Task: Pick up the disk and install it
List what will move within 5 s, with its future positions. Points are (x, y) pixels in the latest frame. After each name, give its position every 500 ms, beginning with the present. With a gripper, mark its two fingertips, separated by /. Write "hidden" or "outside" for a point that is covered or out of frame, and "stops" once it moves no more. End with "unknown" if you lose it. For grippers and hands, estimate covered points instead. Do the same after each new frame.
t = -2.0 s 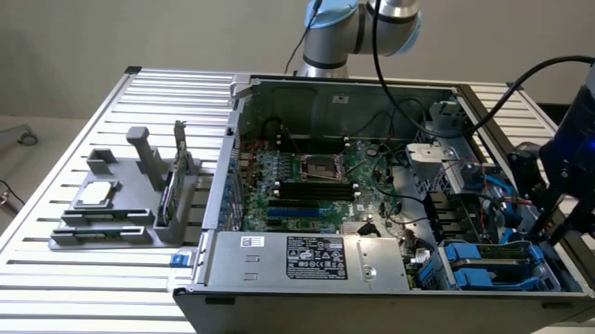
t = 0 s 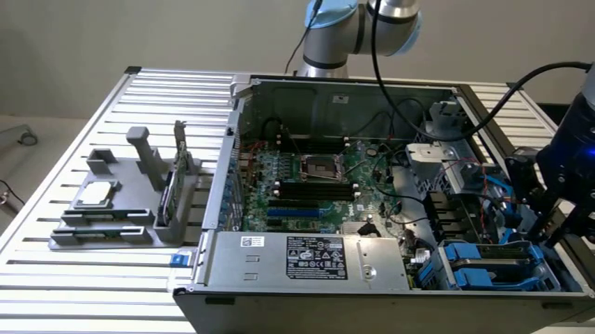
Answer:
gripper: (544, 244)/(531, 236) (544, 244)/(531, 235) (544, 243)/(530, 235) (545, 243)/(532, 235) (545, 242)/(532, 235) (541, 240)/(535, 236) (539, 239)/(533, 236) (528, 238)/(522, 235) (520, 237)/(514, 233) (512, 236)/(507, 233) (509, 237)/(504, 233)

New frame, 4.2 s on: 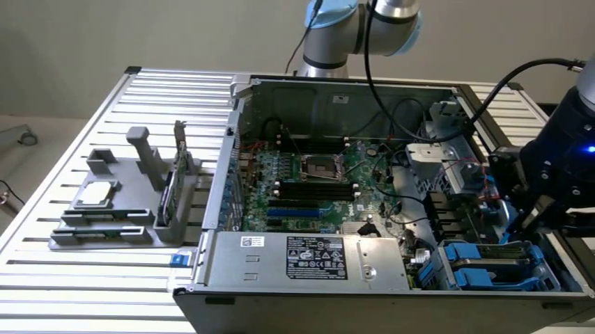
gripper: (516, 236)/(511, 233) (511, 237)/(506, 233) (509, 237)/(503, 233) (508, 238)/(503, 234) (507, 239)/(502, 234) (506, 239)/(502, 235) (505, 240)/(502, 235) (503, 242)/(500, 237) (500, 244)/(497, 239) (498, 246)/(495, 241) (496, 246)/(494, 242)

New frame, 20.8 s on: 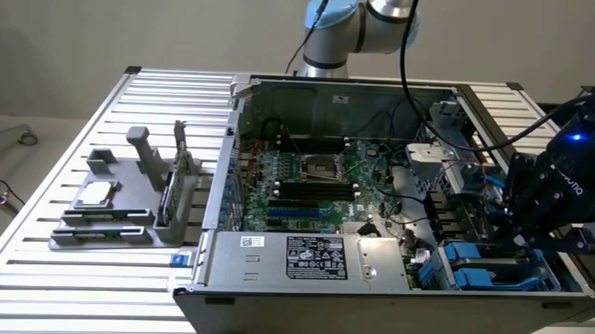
gripper: (499, 249)/(496, 244) (499, 250)/(496, 245) (498, 250)/(496, 245) (499, 251)/(497, 246) (501, 252)/(498, 247) (500, 253)/(498, 248) (500, 255)/(498, 250) (500, 255)/(498, 250) (502, 258)/(496, 246) (508, 261)/(496, 235) (514, 260)/(497, 227)

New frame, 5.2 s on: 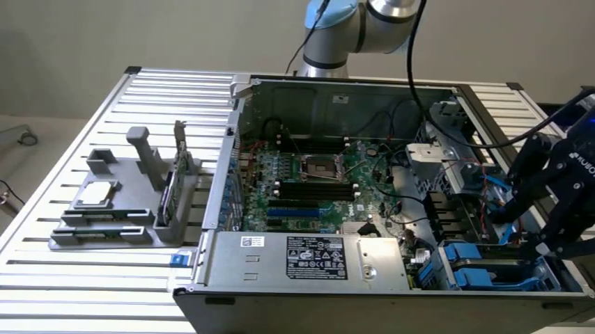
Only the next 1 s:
gripper: (516, 258)/(499, 225) (522, 254)/(504, 220) (528, 249)/(509, 215)

